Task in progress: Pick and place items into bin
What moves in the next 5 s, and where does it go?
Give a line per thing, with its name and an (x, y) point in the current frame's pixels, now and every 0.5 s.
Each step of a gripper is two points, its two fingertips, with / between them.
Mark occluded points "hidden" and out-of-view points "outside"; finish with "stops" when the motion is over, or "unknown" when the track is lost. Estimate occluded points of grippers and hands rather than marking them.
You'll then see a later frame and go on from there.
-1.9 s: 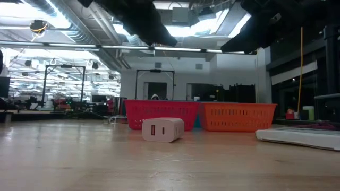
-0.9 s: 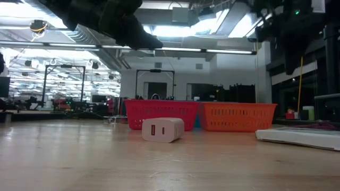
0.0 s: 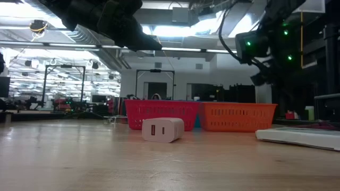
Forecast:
coiled magenta cable: (317, 126) (317, 126) (317, 126) (317, 126) (308, 117) (287, 95) (262, 65) (231, 41) (227, 36) (200, 41) (174, 51)
robot's left gripper: (162, 48)/(162, 48) (162, 48)/(162, 48) (162, 48)/(162, 48) (162, 48)/(162, 48) (162, 48)/(162, 48) (162, 48)/(162, 48) (161, 49)/(161, 49) (154, 47)/(154, 47) (147, 38)/(147, 38) (145, 47)/(145, 47) (136, 48)/(136, 48)
robot's right gripper: (301, 118)/(293, 115) (301, 122)/(293, 120) (310, 137)/(300, 133) (306, 137)/(301, 135) (299, 128)/(299, 128) (284, 101)/(284, 101) (254, 58)/(254, 58) (230, 32)/(230, 32) (227, 26)/(227, 26) (193, 30)/(193, 30) (167, 41)/(167, 41)

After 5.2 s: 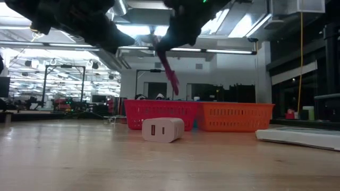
coiled magenta cable: (166, 64) (165, 82) (170, 84) (158, 107) stops
robot's left gripper: (134, 42)/(134, 42) (132, 42)/(132, 42) (133, 42)/(133, 42) (133, 42)/(133, 42) (133, 42)/(133, 42) (133, 42)/(133, 42) (127, 32)/(127, 32) (120, 43)/(120, 43) (134, 78)/(134, 78) (143, 88)/(139, 87) (150, 98)/(138, 95)
robot's right gripper: (158, 55)/(158, 55) (161, 79)/(161, 79) (167, 84)/(167, 84) (169, 86)/(171, 86) (173, 71)/(173, 71) (186, 63)/(186, 63) (202, 41)/(202, 41) (214, 23)/(214, 23) (221, 27)/(221, 27) (222, 16)/(222, 16) (222, 16)/(222, 16)

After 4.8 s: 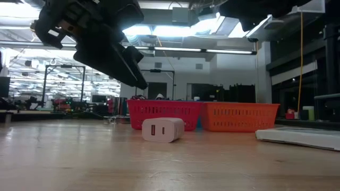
pale pink USB charger: (163, 129) (163, 129) (163, 129) (164, 129) (164, 129) (162, 130) (160, 130) (135, 130) (115, 130) stops
robot's left gripper: (145, 89)/(135, 85) (153, 115)/(141, 116) (153, 122)/(142, 124) (161, 108)/(157, 104) (172, 90)/(181, 82) (168, 119)/(187, 117) (164, 138)/(186, 135) (155, 141)/(177, 135) (135, 130)/(153, 127) (117, 108)/(133, 105) (107, 108)/(130, 104)
robot's right gripper: (222, 16)/(222, 16) (222, 16)/(222, 16) (222, 16)/(222, 16) (222, 17)/(222, 17) (222, 19)/(222, 19) (222, 18)/(222, 18) (216, 18)/(216, 18) stops

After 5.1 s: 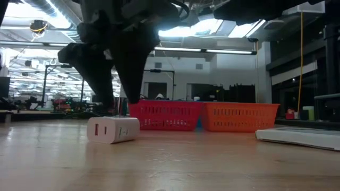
pale pink USB charger: (113, 130) (113, 130) (116, 130) (120, 129) (128, 114) (140, 86) (151, 60) (161, 46) (174, 30) (182, 21) (185, 18)
robot's left gripper: (110, 108)/(133, 104) (107, 118)/(131, 115) (102, 125)/(126, 125) (102, 132)/(123, 134) (113, 130)/(129, 132) (114, 119)/(121, 119) (142, 63)/(143, 58) (157, 49)/(156, 41) (172, 39)/(169, 31) (182, 34)/(179, 25) (187, 27)/(185, 18)
robot's right gripper: (216, 19)/(216, 19) (216, 19)/(216, 19) (216, 19)/(216, 19) (216, 19)/(216, 19) (216, 19)/(216, 19) (216, 19)/(216, 19) (216, 20)/(216, 20) (215, 16)/(215, 16) outside/(205, 11) (197, 17)/(194, 31) (193, 4)/(189, 21)

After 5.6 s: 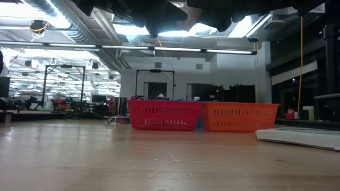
pale pink USB charger: (189, 15) (188, 14) (188, 14) (200, 6) (218, 39) (226, 59) (224, 84) (223, 101) (221, 110) hidden hidden
robot's left gripper: (189, 26)/(187, 18) (190, 24)/(187, 14) (183, 29)/(180, 18) (160, 24)/(157, 17) (154, 36)/(154, 36) (153, 43)/(153, 43) (154, 54)/(154, 54) (158, 63)/(158, 63) (158, 63)/(158, 63) (158, 63)/(158, 63) (160, 61)/(159, 60)
robot's right gripper: (189, 7)/(186, 19) (188, 10)/(187, 18) (189, 11)/(187, 18) (201, 4)/(198, 13) (217, 38)/(216, 44) (222, 60)/(225, 66) (219, 87)/(224, 92) (215, 102)/(222, 107) (214, 112)/(222, 116) (213, 108)/(221, 113) (206, 58)/(206, 60)

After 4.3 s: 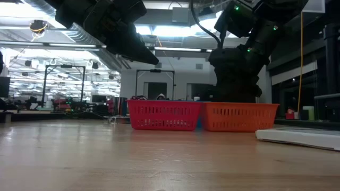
robot's left gripper: (158, 63)/(158, 63) (158, 63)/(158, 63) (161, 58)/(161, 57) (160, 55)/(160, 55) (153, 56)/(153, 56) (121, 57)/(121, 56) (44, 42)/(44, 42) outside outside outside outside
robot's right gripper: (213, 111)/(222, 116) (205, 81)/(209, 85) (218, 50)/(218, 50) (221, 36)/(221, 36) (215, 27)/(215, 28) (215, 28)/(215, 28) (215, 28)/(215, 28) (215, 29)/(215, 29) (211, 37)/(211, 37) stops

